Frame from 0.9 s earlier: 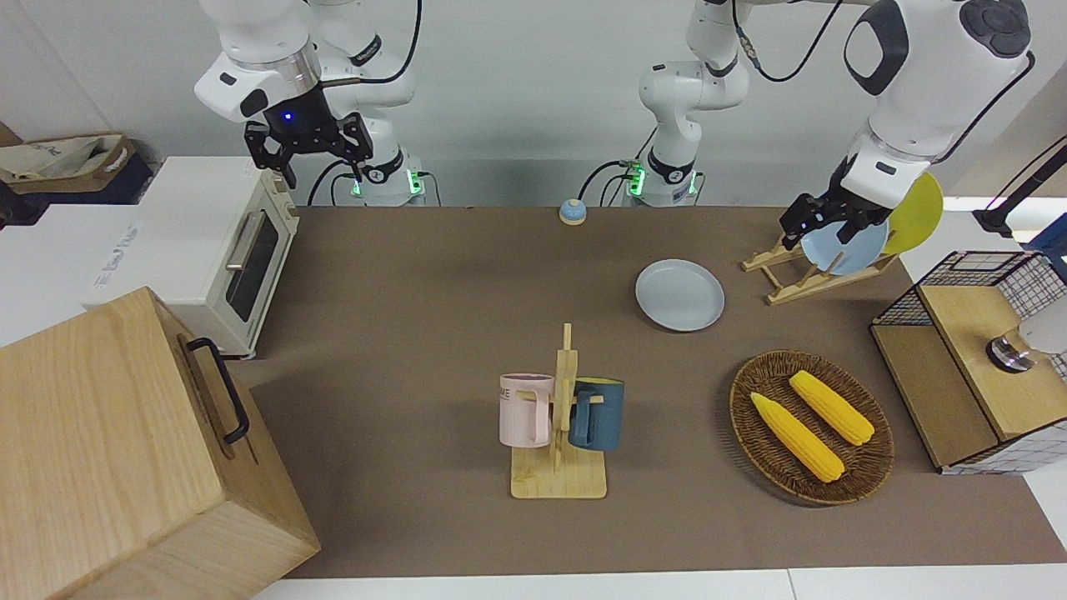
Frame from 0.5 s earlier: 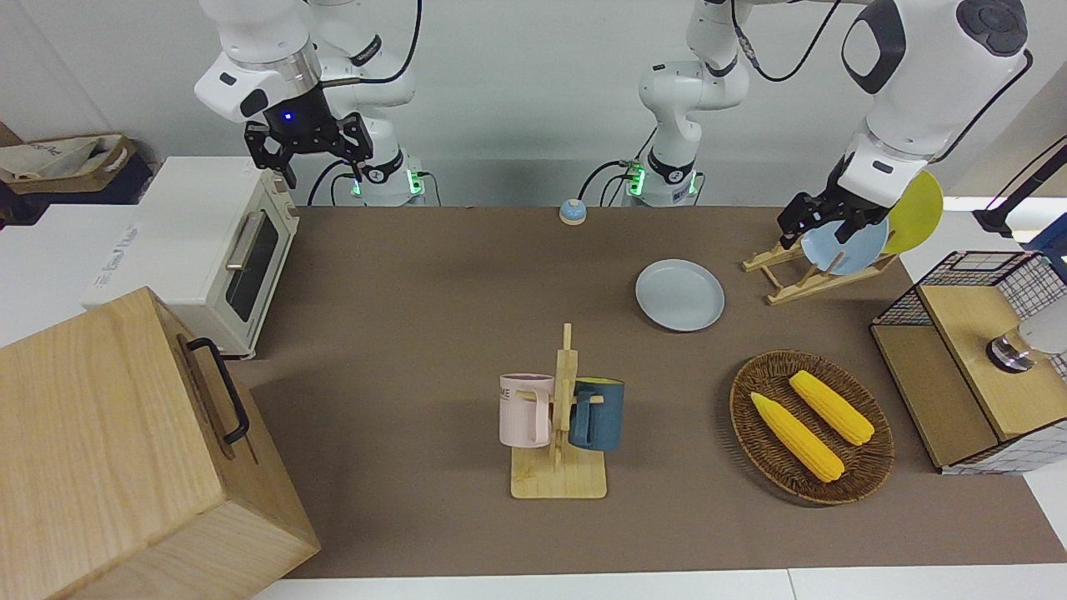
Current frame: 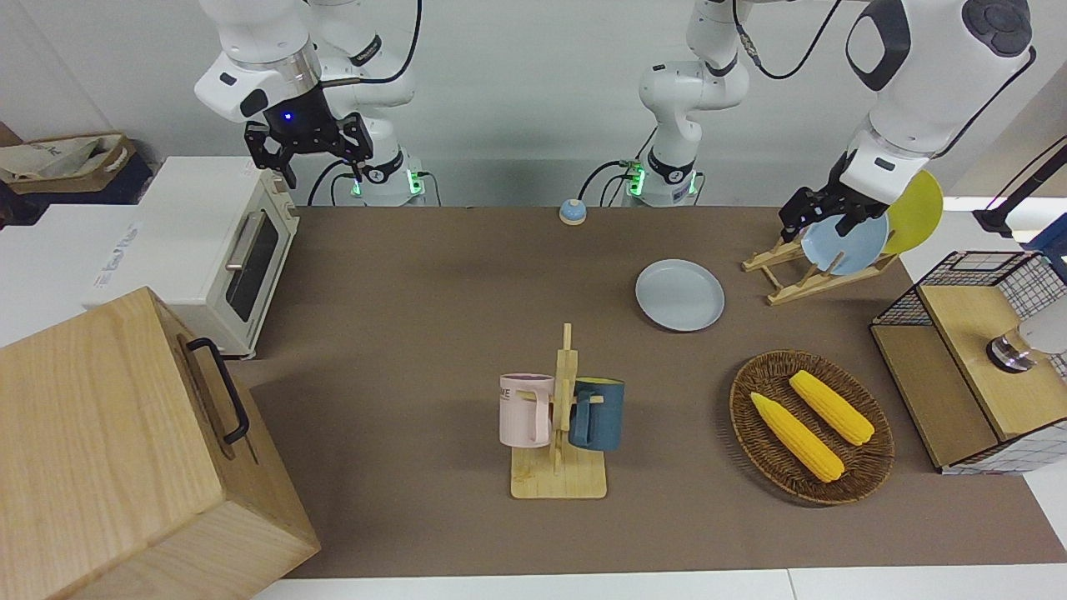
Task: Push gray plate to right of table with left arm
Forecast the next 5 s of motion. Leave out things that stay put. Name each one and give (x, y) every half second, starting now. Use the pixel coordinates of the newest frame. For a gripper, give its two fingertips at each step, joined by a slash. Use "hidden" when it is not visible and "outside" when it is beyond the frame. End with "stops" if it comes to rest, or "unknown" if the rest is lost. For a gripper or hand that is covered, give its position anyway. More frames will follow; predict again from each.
gray plate: (680, 295) (680, 295) (680, 295) (680, 295) (680, 295) (685, 300) (670, 302) (654, 303) (638, 305) (581, 305) (534, 305)
right gripper: (787, 242)/(840, 235) (783, 244)/(836, 238) (765, 265)/(815, 258) (729, 288)/(775, 283) (707, 298)/(747, 293) (721, 300)/(728, 298) (706, 301)/(712, 299) (689, 302)/(695, 299) (672, 303)/(679, 300) (616, 302)/(621, 299) (569, 300)/(574, 297)

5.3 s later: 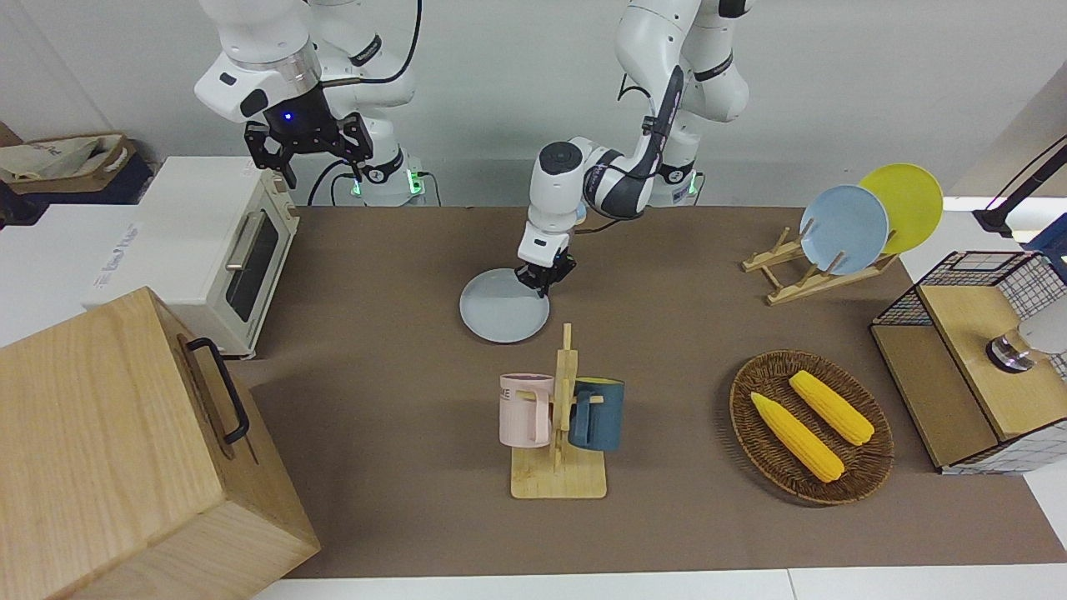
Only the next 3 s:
right gripper: (540, 298)/(545, 295) (521, 300)/(545, 292) (517, 297)/(553, 286) (552, 283)/(597, 272) (614, 262)/(664, 253) (676, 251)/(727, 244) (739, 241)/(791, 234)

